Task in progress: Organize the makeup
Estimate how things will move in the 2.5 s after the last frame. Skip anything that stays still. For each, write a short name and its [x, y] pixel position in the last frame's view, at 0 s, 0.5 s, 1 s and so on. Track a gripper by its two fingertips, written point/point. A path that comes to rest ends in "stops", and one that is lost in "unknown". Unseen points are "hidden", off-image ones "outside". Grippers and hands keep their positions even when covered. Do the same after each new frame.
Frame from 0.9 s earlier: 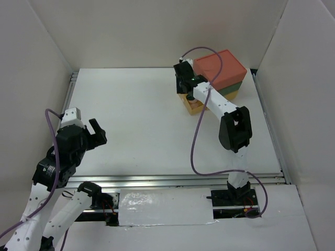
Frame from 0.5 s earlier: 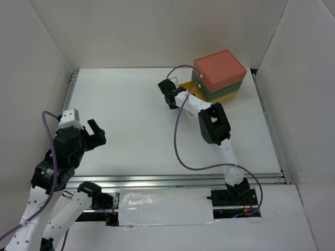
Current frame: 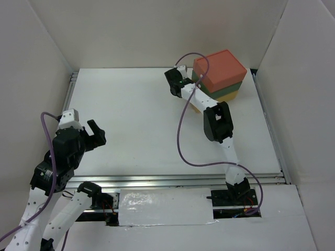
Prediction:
yellow drawer: [205, 95] [213, 92] [218, 90] stops
robot's left gripper: [84, 136]/[103, 131] [84, 136]/[103, 131] [84, 136]/[103, 131] [84, 136]/[104, 131] [83, 135]/[102, 129] [69, 138]/[88, 127]
robot's right gripper: [189, 94]/[189, 94] [197, 95]/[197, 95] [203, 97]/[203, 97] [207, 96]/[207, 96] [171, 106]/[188, 102] [202, 120]/[220, 121]

